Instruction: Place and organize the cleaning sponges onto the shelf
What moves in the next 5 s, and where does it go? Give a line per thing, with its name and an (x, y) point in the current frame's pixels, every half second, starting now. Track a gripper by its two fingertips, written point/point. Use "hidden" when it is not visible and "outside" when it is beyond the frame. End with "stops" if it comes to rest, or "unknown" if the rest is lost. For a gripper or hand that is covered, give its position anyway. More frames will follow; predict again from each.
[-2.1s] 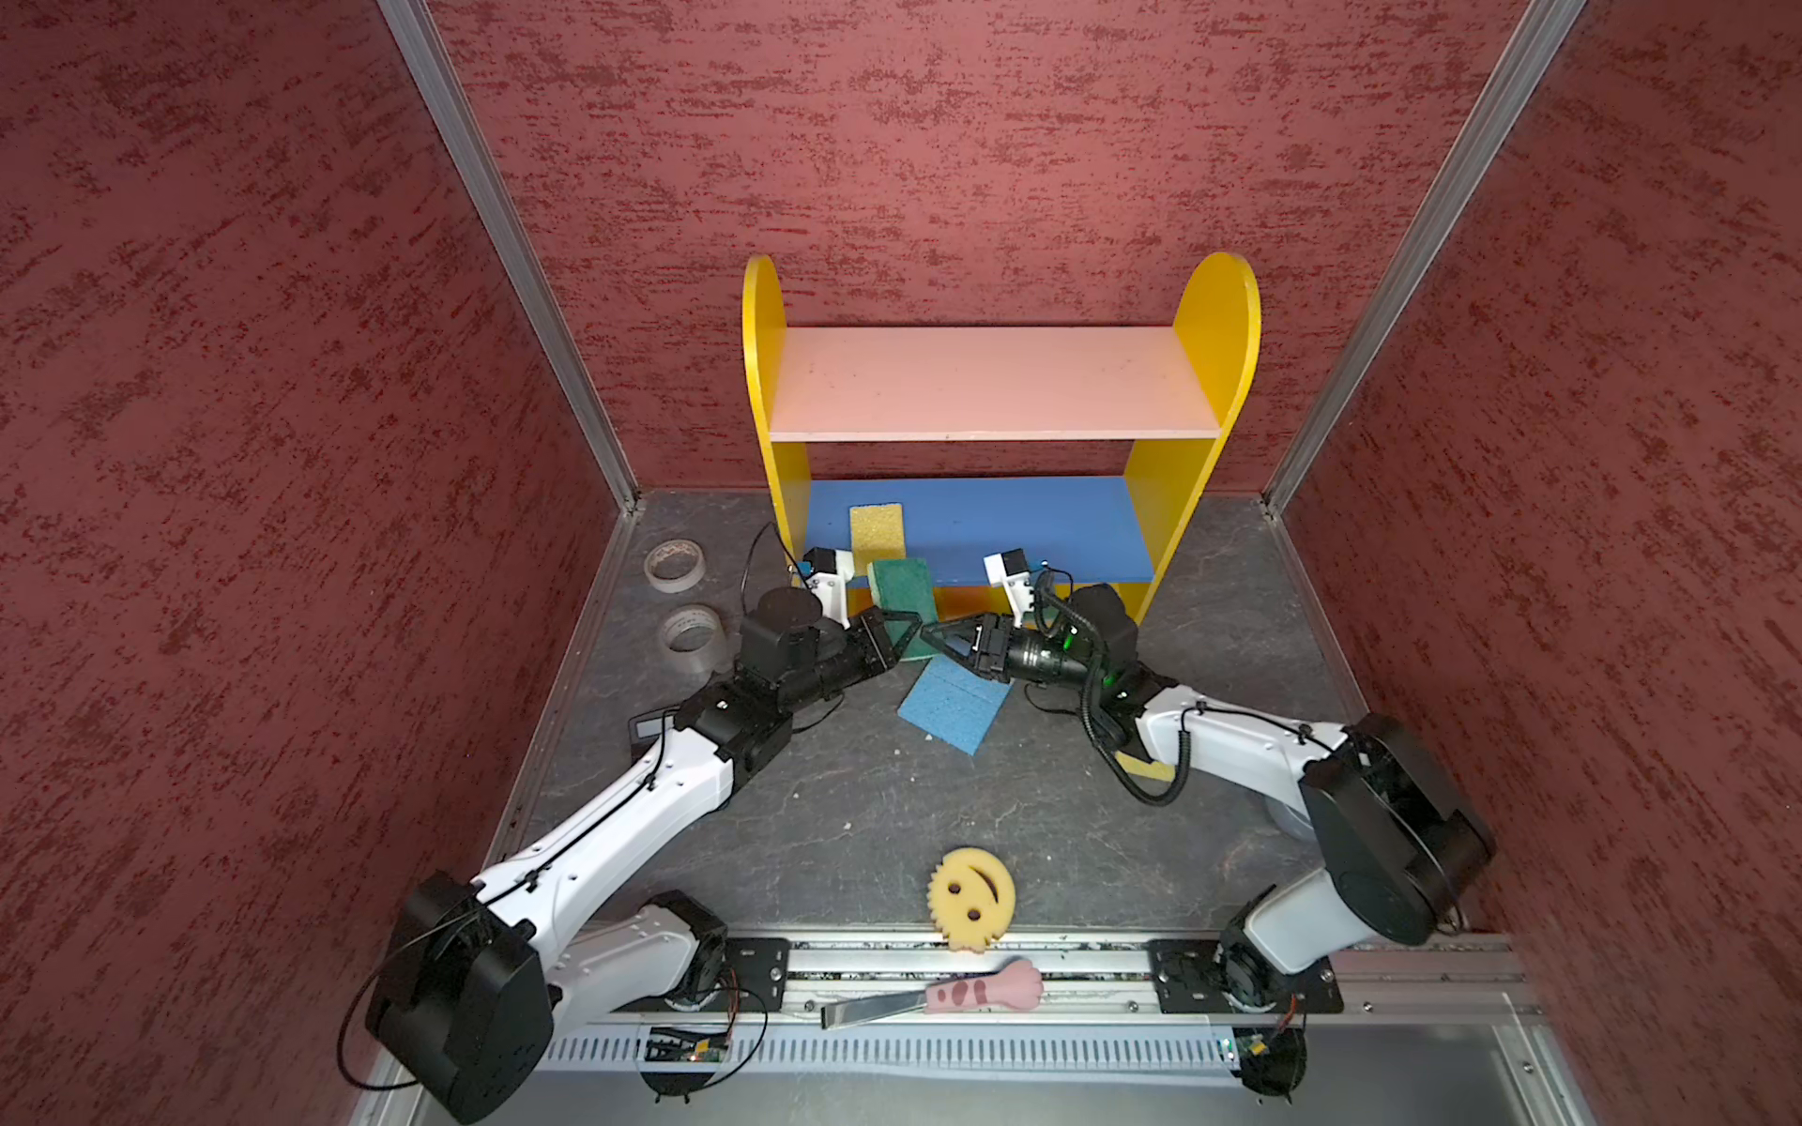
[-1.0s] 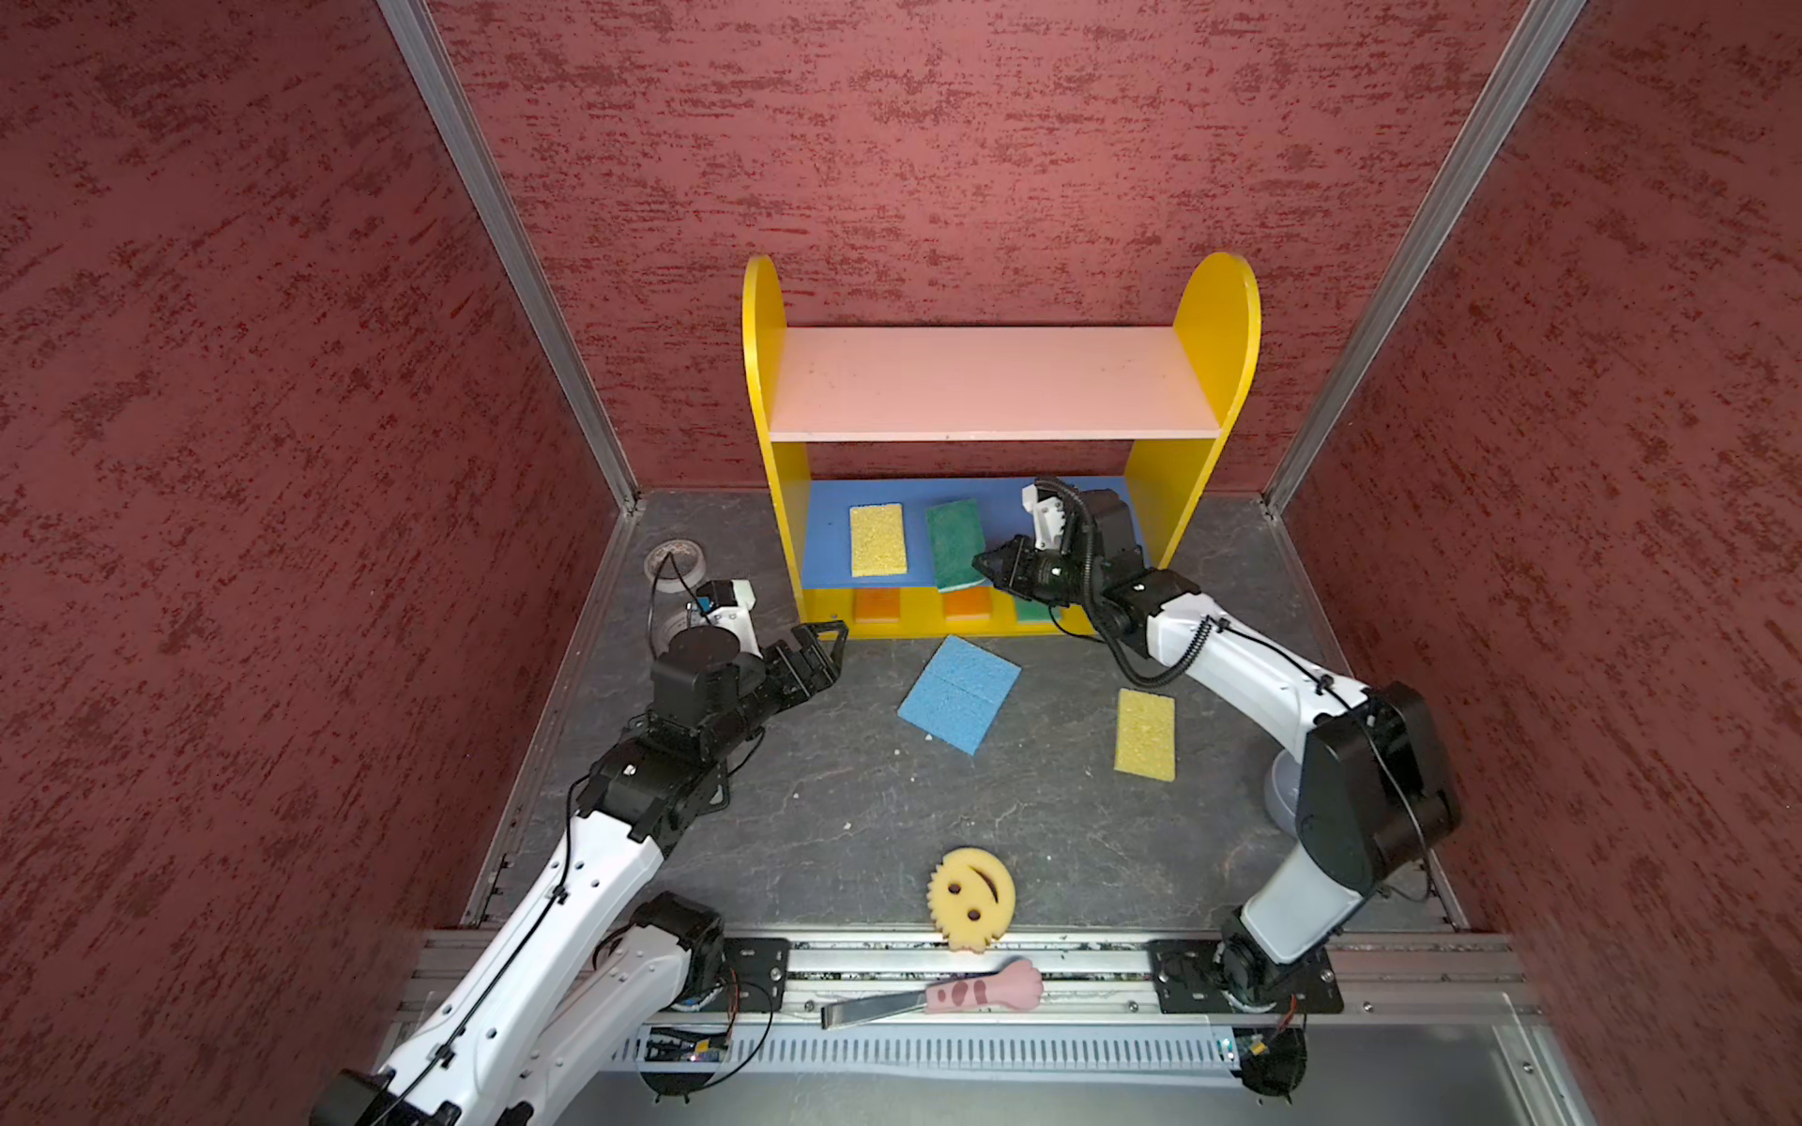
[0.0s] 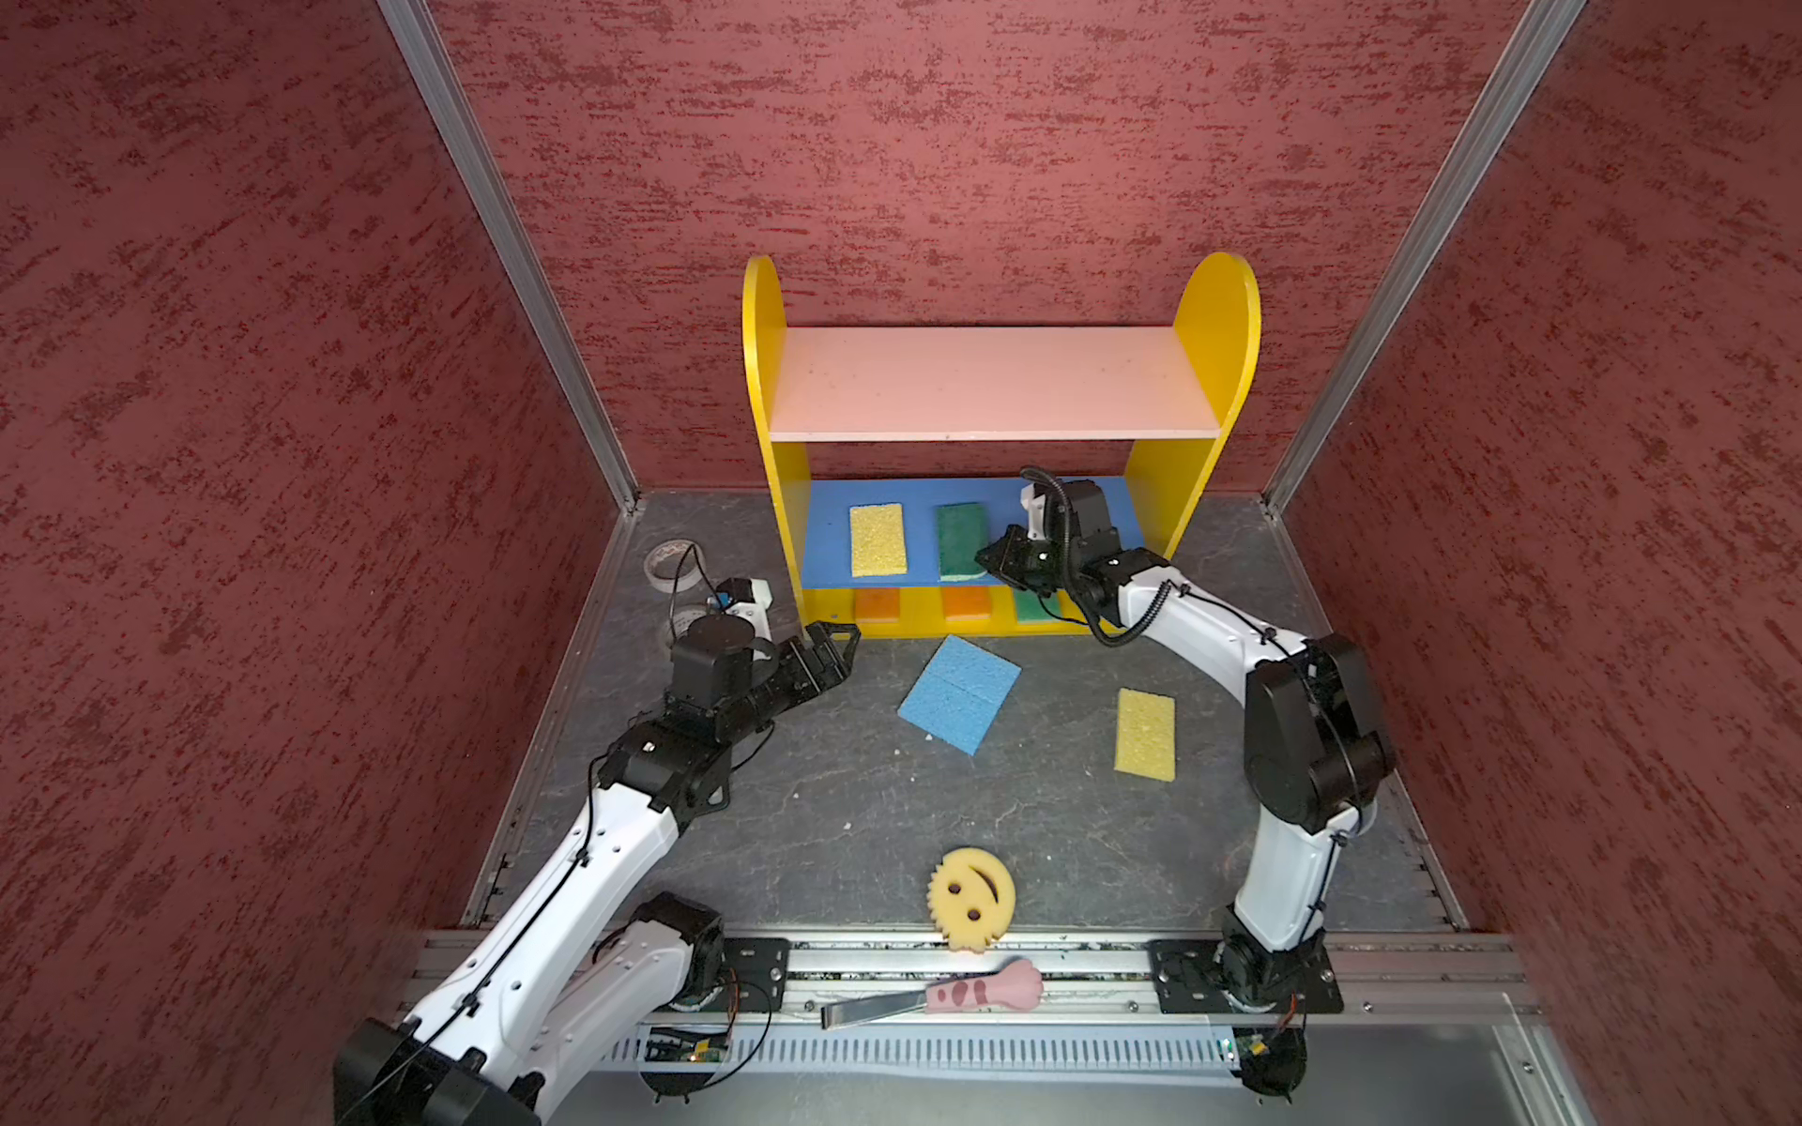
robot's right gripper: (981, 556)/(981, 556) (982, 553)/(990, 558) (982, 548)/(997, 557) (979, 550)/(994, 560) (973, 551)/(990, 562) (983, 556)/(1005, 568) (966, 577)/(966, 577) (961, 581)/(961, 581) (962, 579)/(962, 579) (941, 599)/(941, 599) (1029, 639)/(1080, 665)

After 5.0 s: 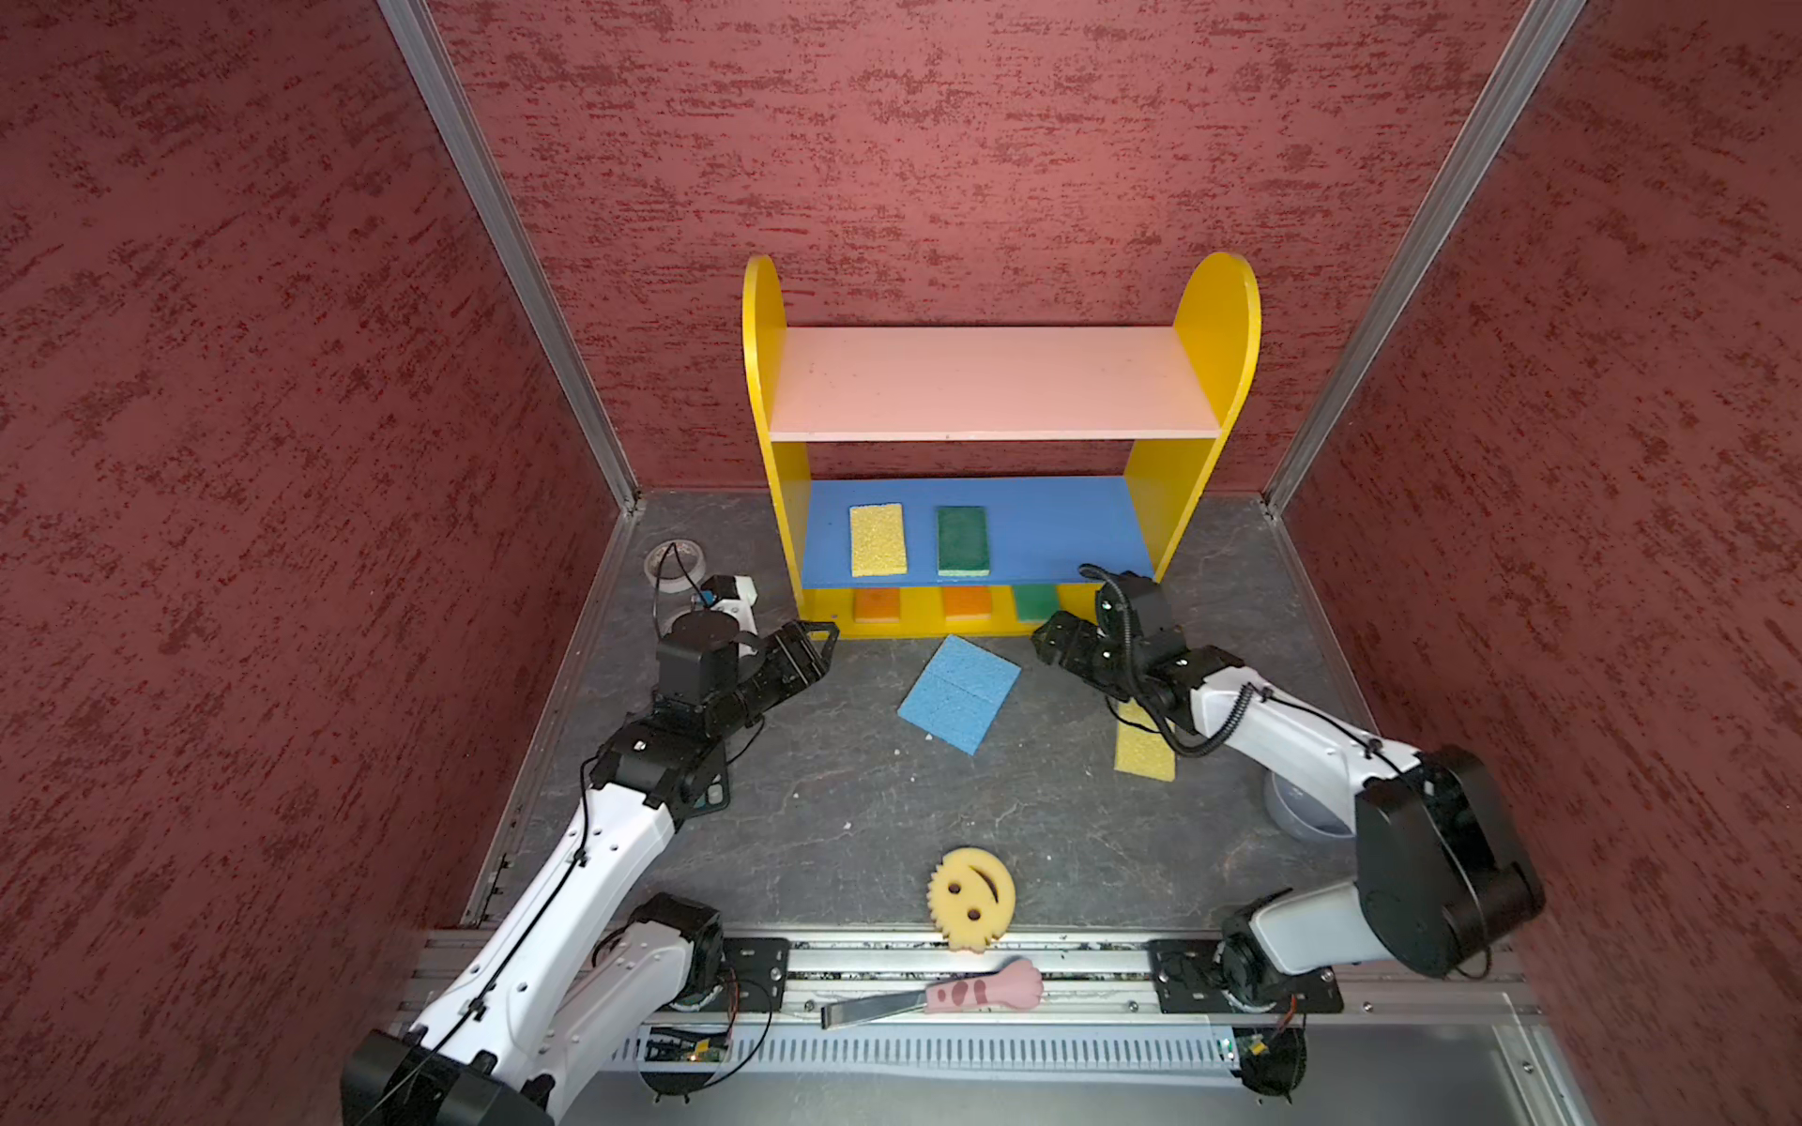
yellow sponge: (1146, 735) (1146, 735) (1146, 735) (1044, 703) (1031, 698) (1029, 696) (1013, 669) (988, 650) (974, 638) (972, 633) (963, 626)
robot's left gripper: (803, 648)/(835, 629) (808, 659)/(848, 632) (862, 680)/(903, 656) (879, 682)/(921, 660) (881, 679)/(922, 657) (885, 688)/(926, 665) (900, 684)/(943, 660) (947, 647)/(983, 628) (964, 631)/(970, 628) (964, 624)/(966, 623) (955, 617)/(957, 616)
robot's right gripper: (1029, 639)/(1080, 665) (1129, 671)/(1183, 711) (1123, 704)/(1175, 739) (1010, 689)/(1064, 708) (1048, 688)/(1102, 709) (1048, 704)/(1062, 710) (1050, 681)/(1050, 681) (1002, 658)/(1002, 658) (989, 642)/(989, 642) (980, 638)/(999, 646) (973, 649)/(975, 651)

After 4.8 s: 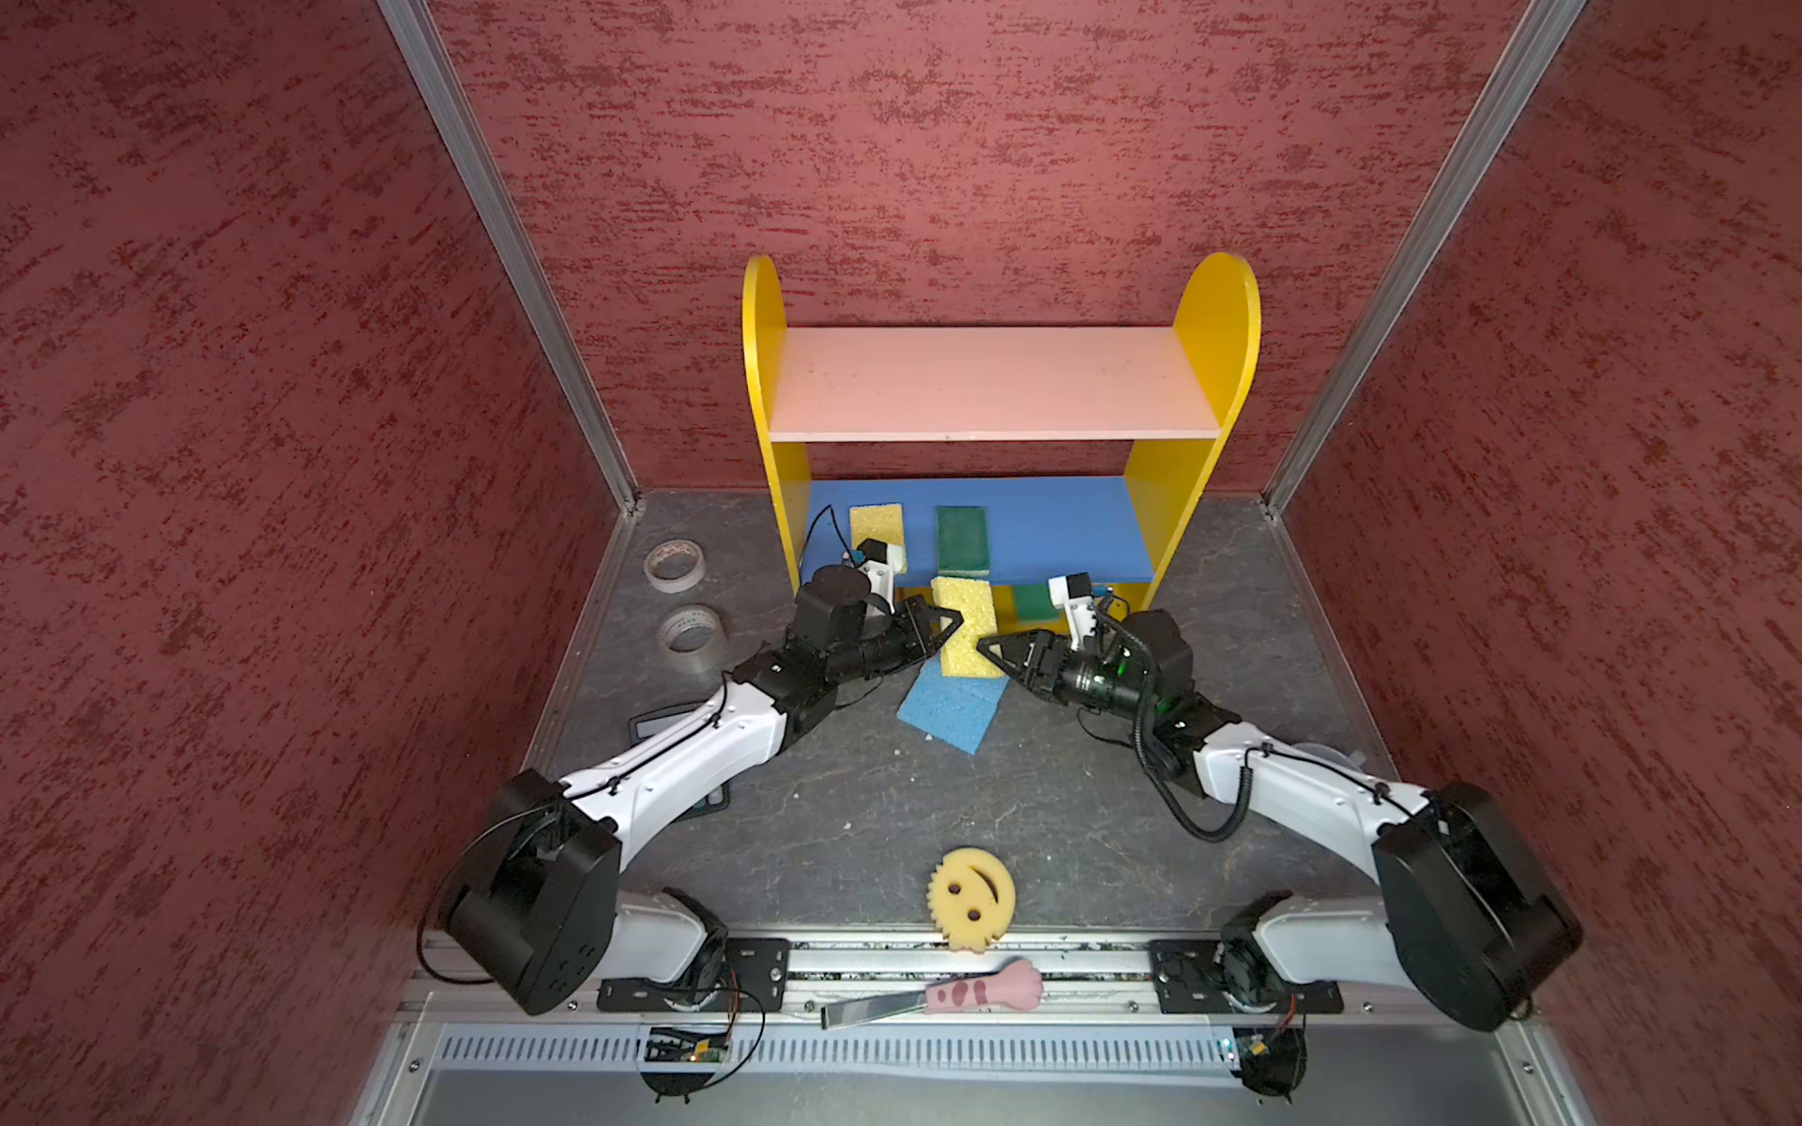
yellow sponge: (966, 625) (967, 622) (1019, 580) (1042, 550) (1043, 539) stops
robot's left gripper: (960, 619)/(961, 618) (933, 626)/(962, 610) (838, 620)/(883, 592) (822, 634)/(868, 604) (825, 636)/(871, 606) (829, 643)/(876, 612) (831, 644)/(878, 612) (834, 645)/(881, 614) (835, 644)/(881, 613) (843, 650)/(890, 619) (848, 650)/(895, 620)
robot's right gripper: (975, 647)/(986, 657) (977, 643)/(977, 643) (1040, 579)/(1040, 579) (1055, 568)/(1055, 568) (1057, 557)/(1057, 557) (1066, 552)/(1067, 552) (1067, 552)/(1081, 553) (1070, 549)/(1092, 550) (1080, 544)/(1087, 545) (1071, 561)/(1071, 561) (1067, 554)/(1067, 554)

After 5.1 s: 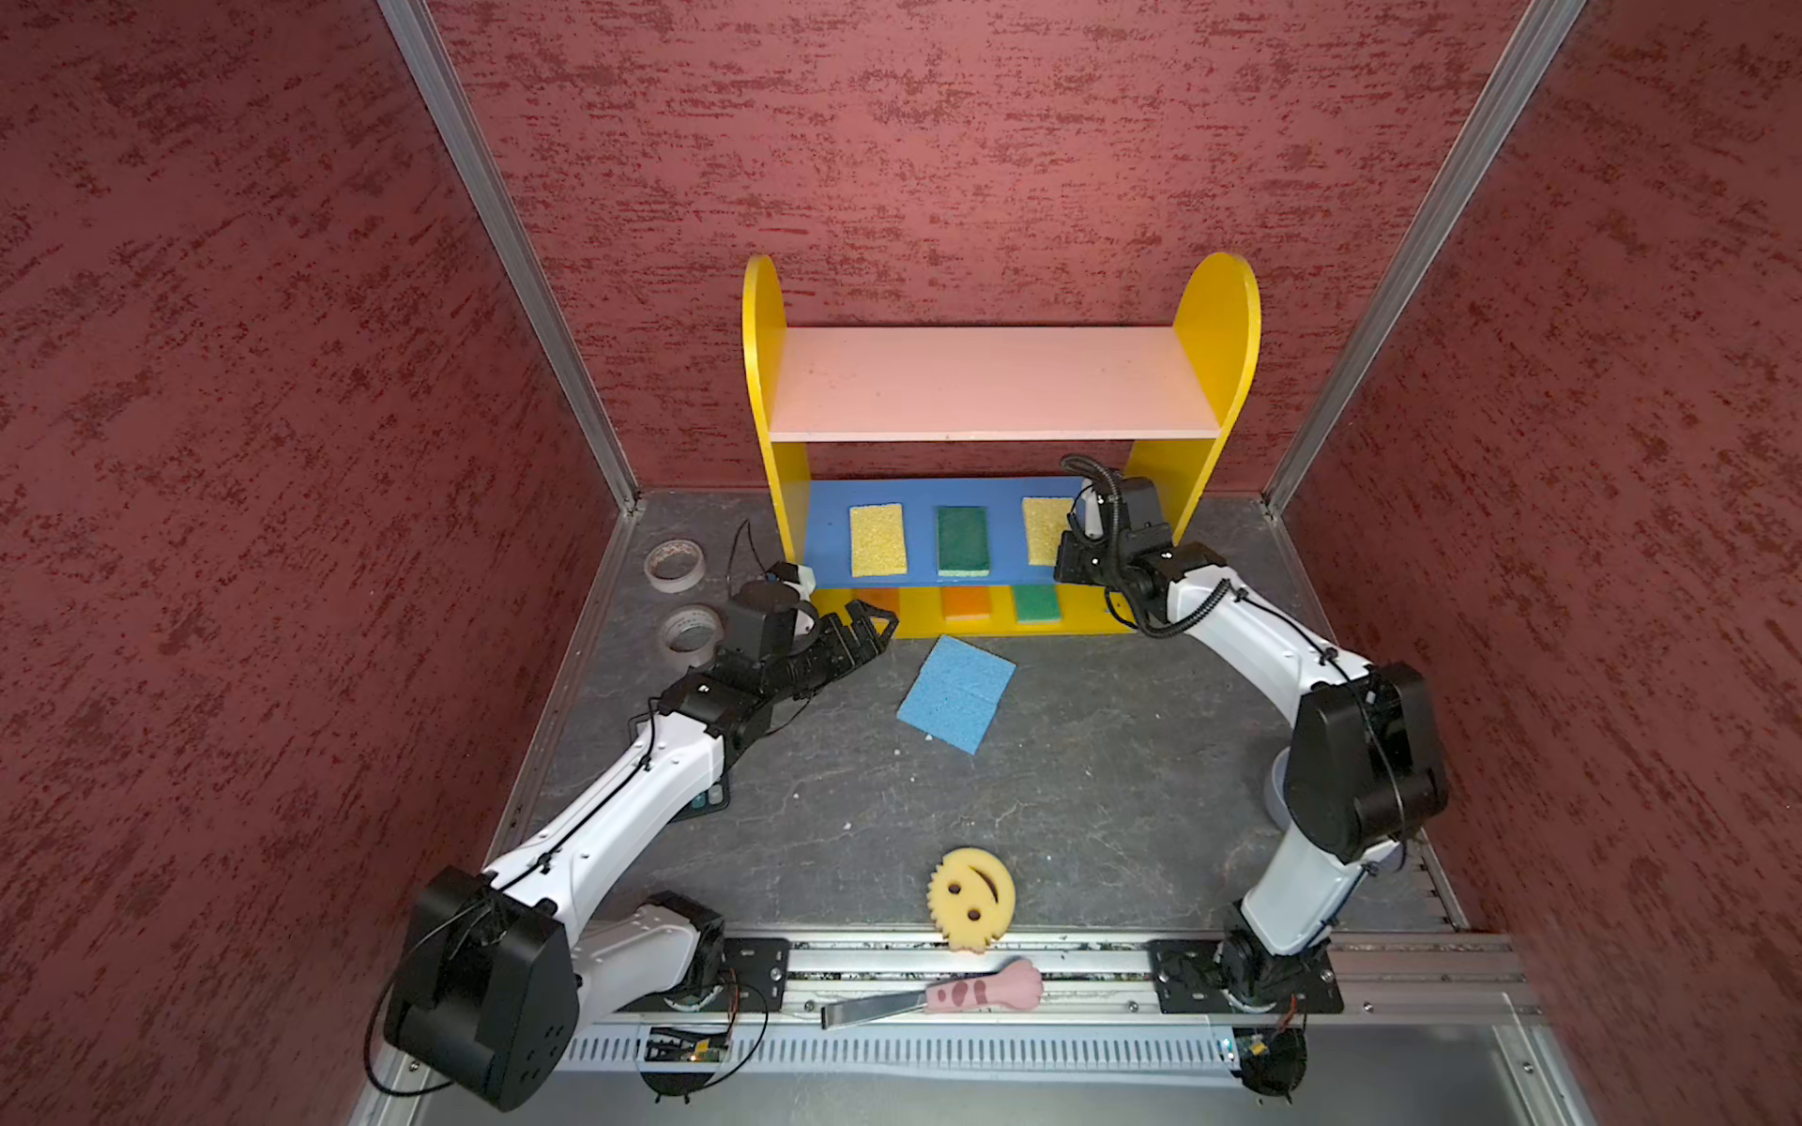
robot's left gripper: (848, 650)/(896, 620) (860, 651)/(909, 622) (869, 652)/(920, 625) (871, 653)/(923, 625) (873, 655)/(925, 628) (880, 653)/(932, 625) (889, 636)/(940, 608) stops
robot's right gripper: (1066, 552)/(1066, 552) (1078, 563)/(1080, 563) (1043, 536)/(1063, 539) (1029, 542)/(1048, 544) (1038, 553)/(1050, 553) (1033, 548)/(1043, 547) (1058, 550)/(1058, 550) (1071, 573)/(1071, 573) (1077, 564)/(1077, 564) (1080, 577)/(1080, 577) (1069, 530)/(1075, 532)

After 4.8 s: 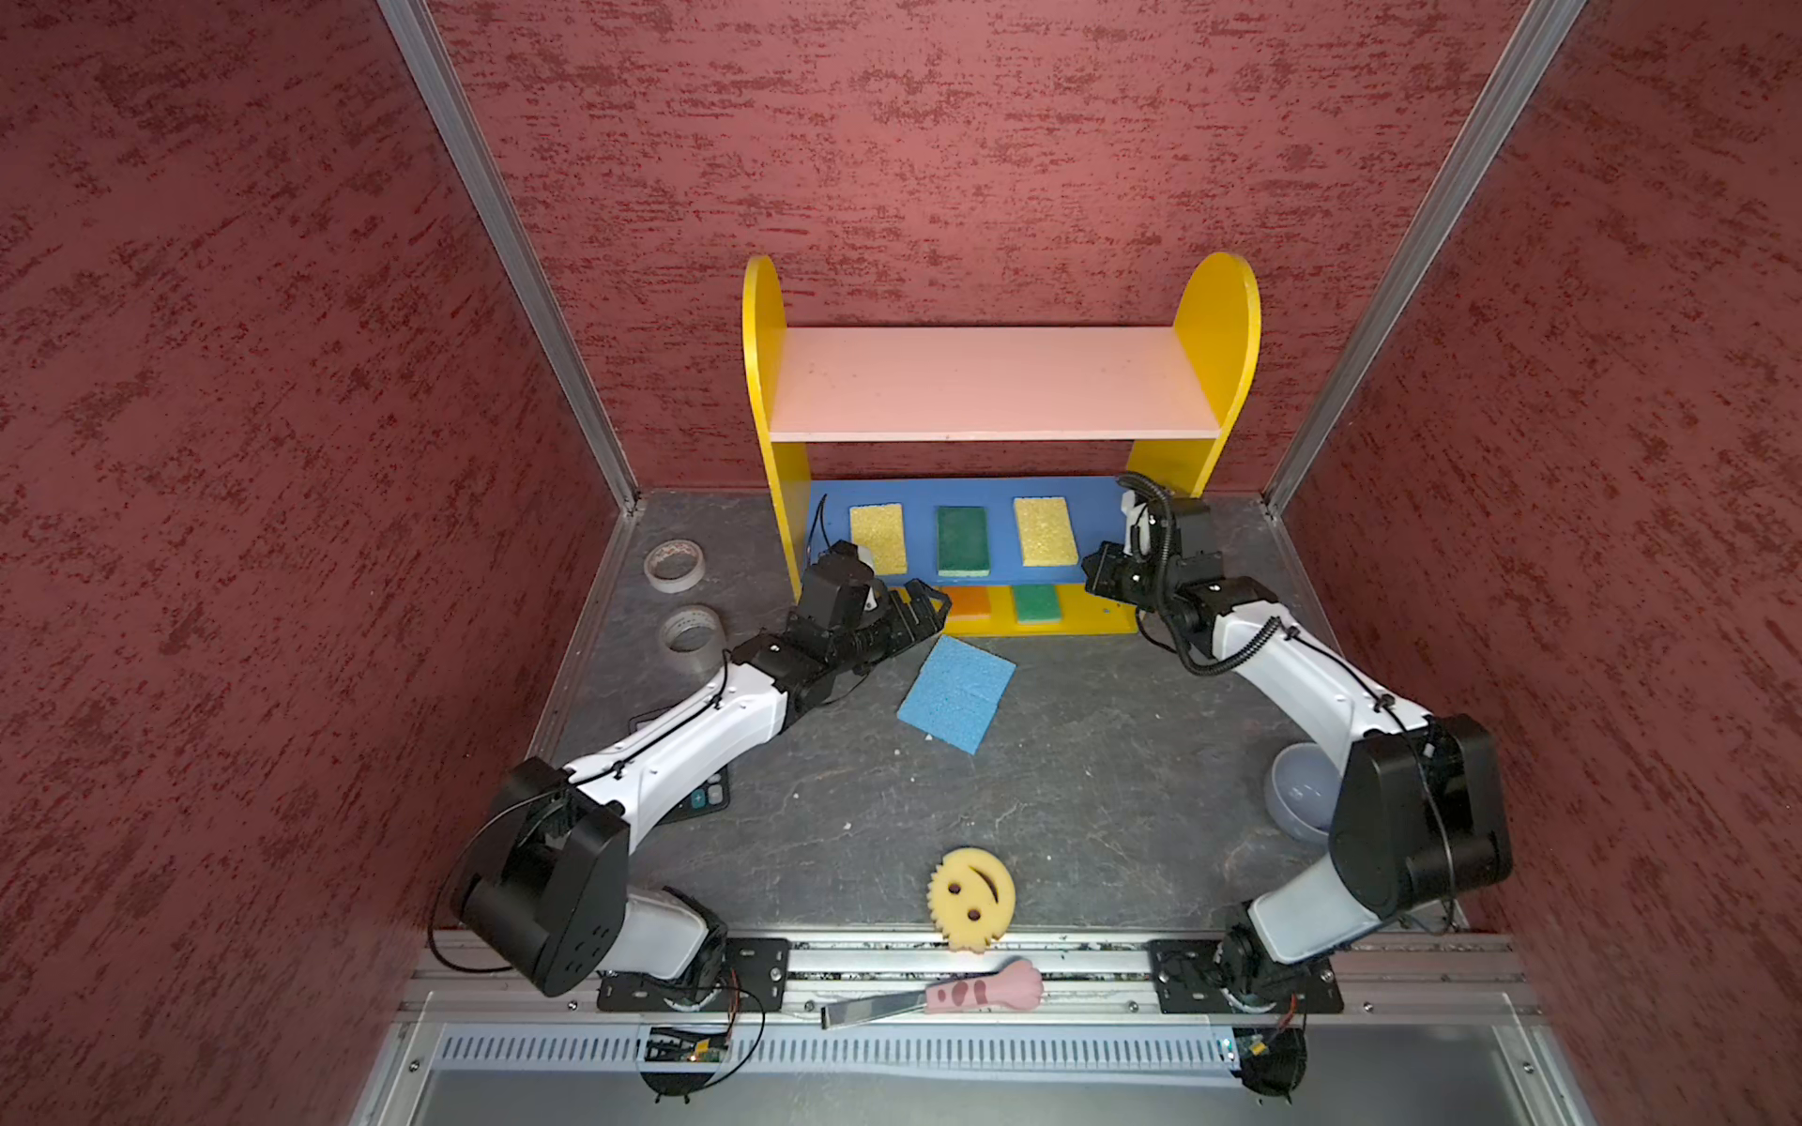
robot's left gripper: (898, 632)/(949, 602) (895, 631)/(945, 600) (892, 632)/(943, 601) (893, 632)/(943, 601) (893, 632)/(943, 601) (893, 632)/(943, 601) (892, 631)/(942, 600) (892, 631)/(942, 600) (888, 630)/(939, 600) (859, 655)/(900, 631) (866, 671)/(891, 656)
robot's right gripper: (1081, 562)/(1085, 563) (1055, 530)/(1062, 532) (1054, 537)/(1059, 538) (1062, 543)/(1062, 543) (1062, 534)/(1062, 534) (1049, 542)/(1049, 542) (1051, 547)/(1051, 547) (1054, 551)/(1054, 551) (1043, 544)/(1050, 545) (991, 688)/(1026, 696) (979, 704)/(1010, 719)

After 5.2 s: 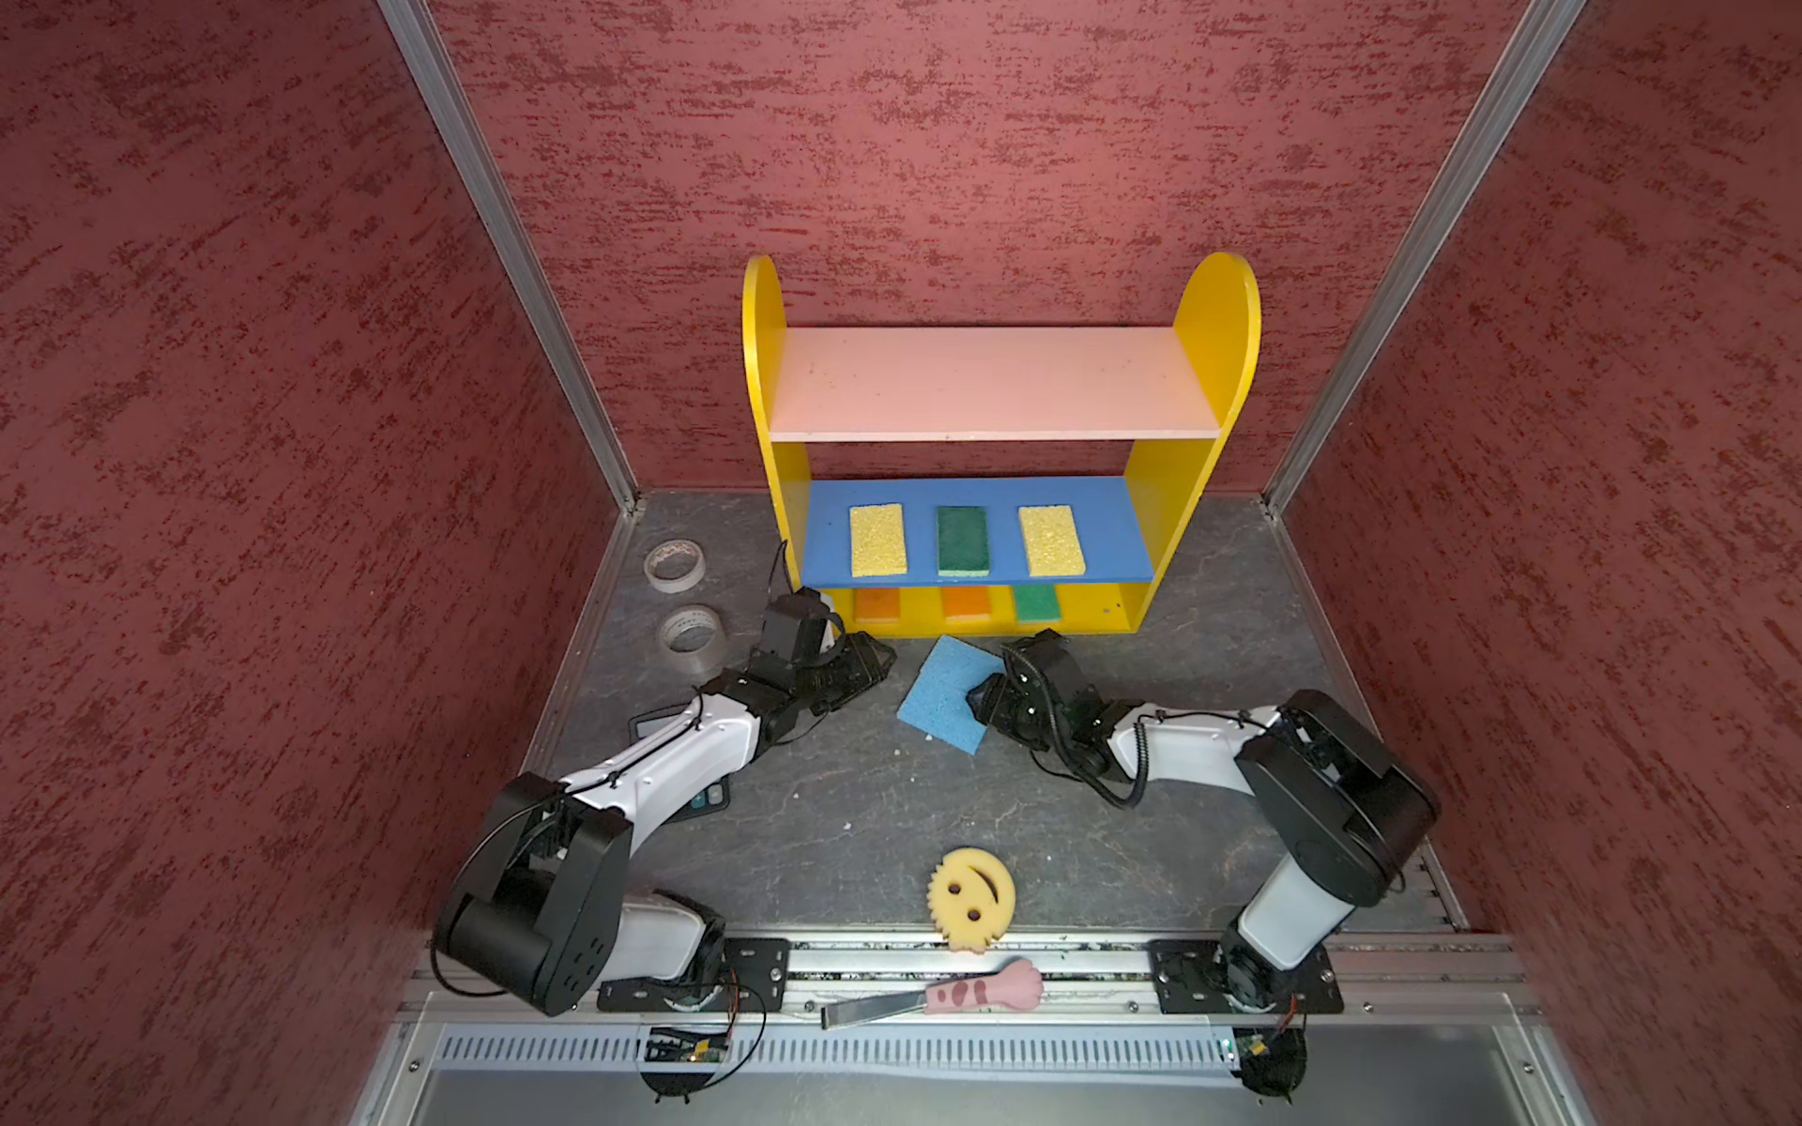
blue sponge: (946, 715) (942, 715) (934, 716) (931, 718) (909, 721) (898, 712) (864, 557) (852, 388) (851, 318) (859, 348) (879, 355)
robot's left gripper: (868, 672)/(895, 655) (883, 700)/(907, 682) (873, 696)/(898, 677) (864, 698)/(892, 677) (857, 699)/(890, 674) (823, 676)/(851, 653) (729, 604)/(765, 581) (758, 494)/(797, 477) (731, 278)/(776, 260) (825, 339)/(868, 325) (863, 368)/(893, 360)
robot's right gripper: (968, 697)/(998, 713) (956, 717)/(992, 727) (929, 754)/(966, 748) (943, 700)/(974, 696) (911, 739)/(941, 737) (924, 725)/(924, 725) (899, 583)/(899, 583) (892, 413)/(892, 413) (890, 339)/(890, 339) (891, 392)/(891, 392) (913, 383)/(913, 383)

